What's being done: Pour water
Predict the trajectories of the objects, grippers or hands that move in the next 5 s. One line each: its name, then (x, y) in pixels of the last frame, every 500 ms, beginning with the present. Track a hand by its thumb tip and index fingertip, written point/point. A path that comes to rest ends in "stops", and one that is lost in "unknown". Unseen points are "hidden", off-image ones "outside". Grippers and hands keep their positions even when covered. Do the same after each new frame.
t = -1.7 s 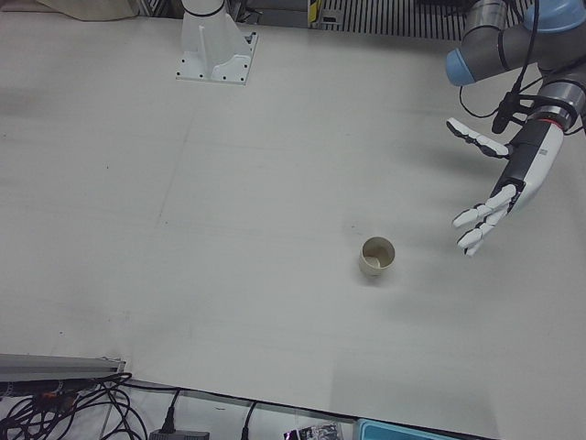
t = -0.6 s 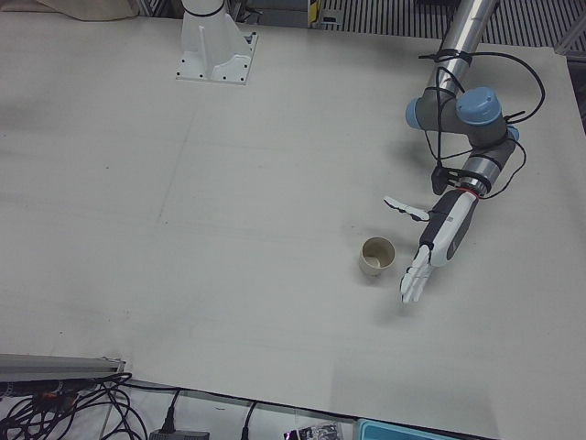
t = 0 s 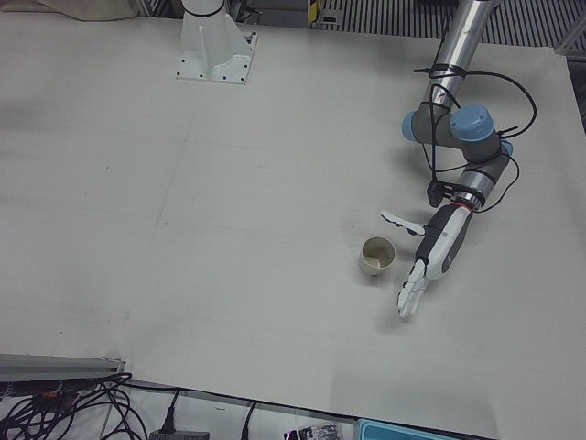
beige cup: (376, 256) (376, 256) (376, 256) (376, 256) (376, 256) (378, 249) (357, 237) (334, 225) (312, 217) (298, 216) (290, 218)
five-fingered robot hand: (383, 214)/(400, 307) (377, 215)/(393, 306) (371, 217)/(386, 305) (369, 218)/(376, 292) (369, 218)/(364, 273) (367, 222)/(363, 263) (349, 213)/(340, 250) (329, 203)/(315, 237) (310, 196)/(292, 228) (297, 195)/(279, 227) (289, 196)/(272, 227)

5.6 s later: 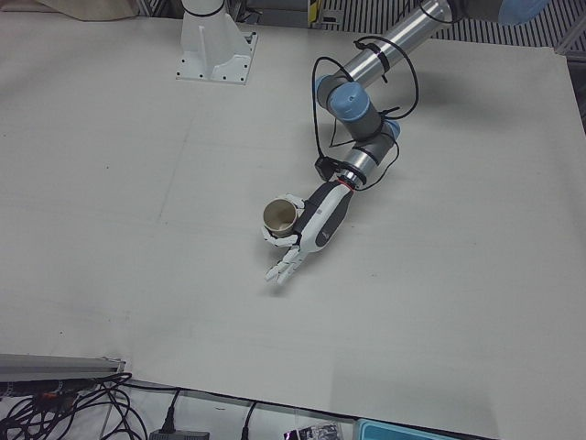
beige cup: (281, 220) (283, 221) (285, 221) (289, 220) (282, 216) (260, 207) (206, 189) (170, 178) (134, 168) (99, 158) (87, 156)
five-fingered robot hand: (279, 198)/(264, 228) (281, 199)/(265, 229) (284, 199)/(268, 230) (288, 198)/(272, 229) (281, 194)/(265, 224) (259, 186)/(243, 215) (206, 169)/(190, 197) (171, 160)/(153, 187) (137, 152)/(117, 178) (103, 143)/(81, 169) (91, 141)/(68, 167)

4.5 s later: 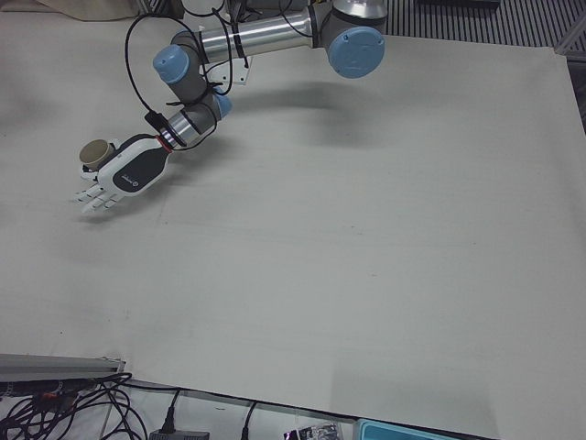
beige cup: (100, 159) (87, 156) (77, 154) (77, 155) (77, 156) (74, 152) (91, 157) (132, 175) (180, 197) (259, 235) (338, 273)
white paper cup: hidden hidden hidden hidden hidden hidden hidden hidden (135, 154) (198, 173) (261, 191)
five-fingered robot hand: (103, 143)/(82, 169) (91, 141)/(69, 167) (81, 140)/(58, 166) (81, 141)/(58, 166) (81, 142)/(58, 167) (78, 138)/(54, 163) (94, 142)/(72, 168) (134, 158)/(114, 185) (181, 177)/(162, 206) (255, 214)/(241, 245) (329, 251)/(319, 284)

